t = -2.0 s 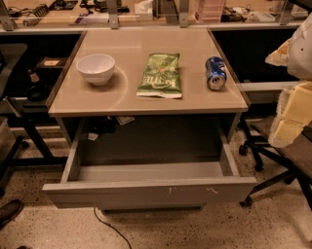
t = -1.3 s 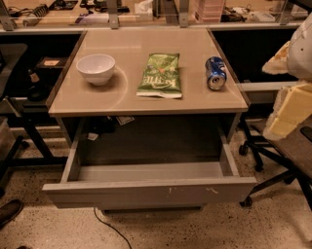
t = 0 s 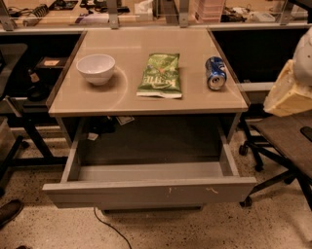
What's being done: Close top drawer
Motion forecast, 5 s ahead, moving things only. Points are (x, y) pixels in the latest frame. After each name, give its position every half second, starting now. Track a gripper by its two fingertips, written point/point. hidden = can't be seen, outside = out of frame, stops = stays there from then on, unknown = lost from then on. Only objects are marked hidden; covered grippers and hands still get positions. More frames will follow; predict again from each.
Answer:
yellow two-finger gripper: (265, 104)/(266, 109) (267, 140)/(268, 147) (263, 162)/(264, 169) (256, 177)/(256, 184) (249, 192)/(248, 199) (225, 207)/(224, 214) (222, 206)/(221, 214) (216, 203)/(214, 212) (213, 198)/(211, 206) (210, 193)/(208, 200) (209, 191)/(207, 198)

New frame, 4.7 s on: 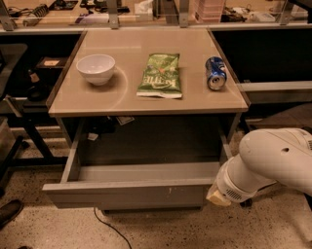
gray top drawer: (150, 163) (150, 163) (150, 163) (150, 157) (150, 151) (150, 151) (150, 151) (150, 151) (150, 150) (149, 148) (149, 146)
yellow two-finger gripper: (209, 191)/(207, 198) (209, 191)/(207, 198) (210, 191)/(208, 198) (215, 180)/(207, 213) (220, 168)/(206, 228) (215, 177)/(205, 215) (208, 180)/(202, 197) (201, 176)/(198, 183) (199, 169)/(196, 177) (197, 164)/(194, 171) (196, 160)/(193, 167)

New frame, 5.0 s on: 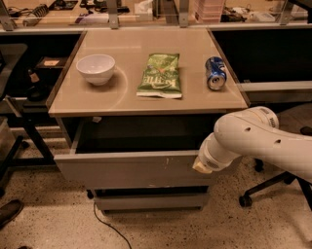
gray top drawer: (149, 146) (149, 146) (149, 142) (148, 136) stops
yellow two-finger gripper: (196, 160)/(193, 167) (196, 160)/(193, 167) (198, 155)/(193, 176) (201, 146)/(192, 188) (202, 143)/(191, 193) (199, 150)/(191, 181) (196, 152)/(191, 168) (195, 150)/(192, 156) (195, 147)/(192, 153) stops

